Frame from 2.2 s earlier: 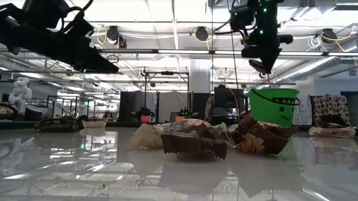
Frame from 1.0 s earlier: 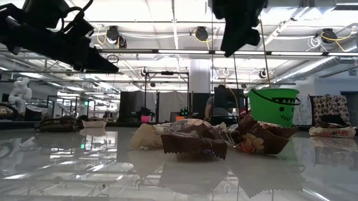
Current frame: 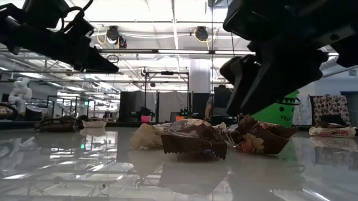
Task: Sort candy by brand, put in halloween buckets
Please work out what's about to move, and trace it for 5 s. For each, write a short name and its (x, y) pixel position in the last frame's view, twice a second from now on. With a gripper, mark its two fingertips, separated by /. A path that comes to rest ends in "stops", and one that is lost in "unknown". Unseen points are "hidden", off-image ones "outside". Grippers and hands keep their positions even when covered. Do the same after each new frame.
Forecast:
brown wrapped candy: (260, 136) (258, 133) (256, 130) (254, 117) (251, 98) (248, 78) hidden hidden hidden hidden hidden
robot's right gripper: (243, 112)/(230, 114) (255, 142)/(241, 139) (251, 151)/(248, 150) (236, 102)/(236, 102) (259, 85)/(259, 85) (249, 70)/(249, 70) (262, 64)/(262, 64) (269, 69)/(270, 68) (250, 67)/(255, 69) (286, 88)/(291, 88) (320, 121)/(332, 116)

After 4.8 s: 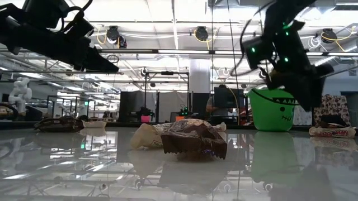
brown wrapped candy: (331, 127) (331, 127) (331, 127) (304, 118) (267, 86) hidden hidden hidden hidden hidden hidden
robot's left gripper: (117, 70)/(118, 69) (117, 70)/(118, 70) (117, 70)/(118, 70) (117, 70)/(118, 70) (117, 70)/(118, 70) (117, 70)/(118, 70) (117, 70)/(118, 70) (117, 70)/(118, 70) (117, 70)/(118, 70) (105, 72)/(109, 73) (102, 74)/(106, 76)
robot's right gripper: (312, 111)/(320, 107) (327, 134)/(344, 129) (329, 137)/(341, 135) (308, 125)/(314, 124) (265, 89)/(271, 90) (260, 75)/(266, 73) (261, 75)/(269, 73) (235, 72)/(247, 74) (171, 67)/(180, 72) (93, 103)/(105, 105) (66, 131)/(80, 129)

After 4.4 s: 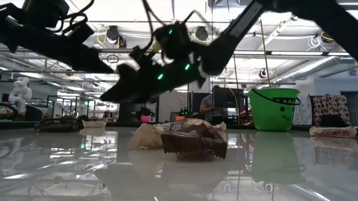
brown wrapped candy: (59, 125) (62, 124) (65, 123) (74, 123) (103, 125) (132, 126) (176, 100) (220, 74) (262, 72) hidden hidden
robot's left gripper: (110, 71)/(113, 72) (102, 74)/(106, 76) (104, 74)/(108, 76) (107, 78)/(110, 80) stops
robot's right gripper: (103, 97)/(114, 99) (66, 130)/(81, 128) (74, 130)/(76, 130) (88, 120)/(88, 120) (131, 135)/(131, 135) (150, 126)/(150, 126) (181, 75)/(181, 75) (235, 56)/(235, 56) (269, 58)/(269, 58) (278, 72)/(279, 71) (273, 71)/(279, 73)

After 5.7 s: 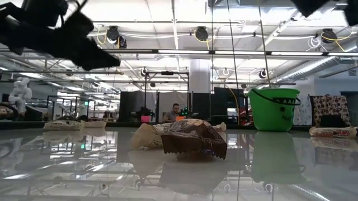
brown wrapped candy: hidden hidden hidden hidden hidden hidden hidden hidden (293, 74) (278, 71) hidden
robot's left gripper: (120, 64)/(120, 61) (122, 43)/(119, 39) (123, 36)/(120, 33) stops
robot's right gripper: outside outside outside outside outside outside outside outside (289, 71)/(289, 71) (282, 74)/(282, 74) (271, 81)/(275, 81)

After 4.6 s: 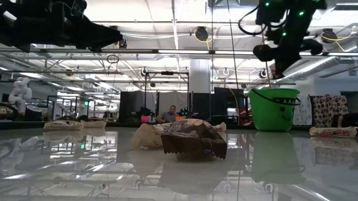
brown wrapped candy: hidden hidden hidden hidden hidden hidden hidden hidden hidden (246, 61) (273, 75)
robot's right gripper: (279, 74)/(279, 74) (269, 82)/(274, 82) (217, 72)/(222, 75) (191, 112)/(195, 116) (179, 108)/(183, 110) (181, 106)/(183, 105) (177, 119)/(181, 118) (181, 123)/(182, 123) (198, 81)/(198, 81) (243, 58)/(243, 58) (261, 71)/(261, 71)

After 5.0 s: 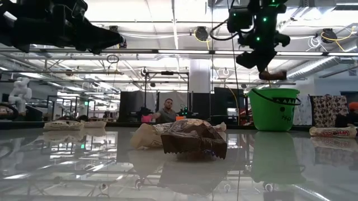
brown wrapped candy: hidden hidden hidden hidden hidden hidden (231, 72) (262, 78) hidden hidden hidden
robot's right gripper: (261, 71)/(261, 71) (257, 73)/(261, 71) (192, 77)/(197, 78) (176, 118)/(181, 117) (182, 127)/(186, 124) (188, 111)/(188, 111) (226, 66)/(226, 66) (258, 72)/(258, 72) (260, 77)/(262, 76) (226, 75)/(229, 77) (210, 29)/(211, 35)

